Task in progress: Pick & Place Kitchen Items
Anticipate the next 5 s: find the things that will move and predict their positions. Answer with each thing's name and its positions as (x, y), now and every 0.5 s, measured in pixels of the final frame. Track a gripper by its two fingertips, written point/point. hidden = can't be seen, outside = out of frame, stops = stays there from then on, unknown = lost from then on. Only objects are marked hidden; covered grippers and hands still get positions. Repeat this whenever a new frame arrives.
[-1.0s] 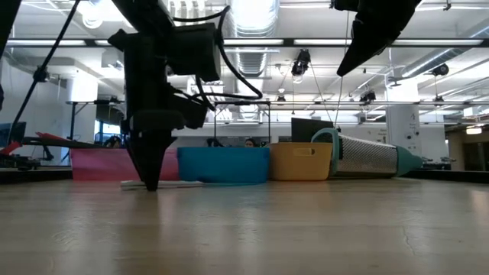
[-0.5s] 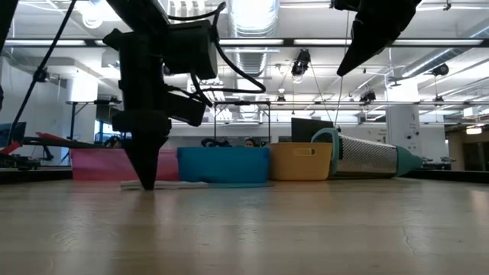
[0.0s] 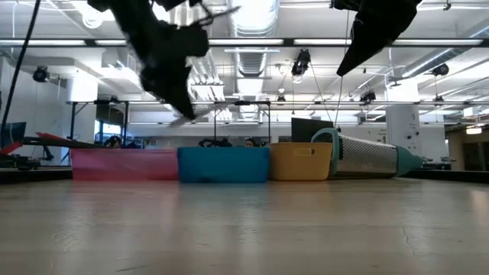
knife with white handle and blue blade: (198, 114) (211, 113) hidden hidden hidden hidden hidden hidden hidden hidden hidden
robot's left gripper: (189, 123)/(190, 123) (213, 111)/(215, 110) (205, 147)/(207, 146) (204, 171)/(207, 170) (205, 157)/(220, 153) (217, 102)/(228, 92) (143, 17)/(115, 6) (110, 16)/(87, 4) (104, 33)/(84, 18) (102, 46)/(82, 35) (111, 88)/(98, 85)
robot's right gripper: (340, 75)/(340, 75) (340, 75)/(340, 75) (339, 75)/(339, 75) (339, 75)/(339, 75) (340, 77)/(340, 77) (331, 68)/(331, 68) (366, 58)/(366, 58) outside (395, 23)/(395, 23) (397, 32)/(397, 32) (420, 55)/(420, 55)

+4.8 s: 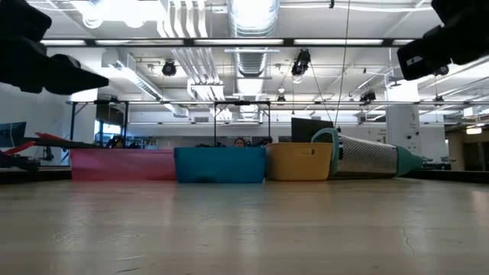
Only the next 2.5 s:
robot's left gripper: (106, 89)/(89, 88) (122, 97)/(122, 96) (108, 94)/(123, 91) stops
robot's right gripper: (413, 50)/(413, 50) (422, 72)/(422, 72) (418, 74)/(418, 74) stops

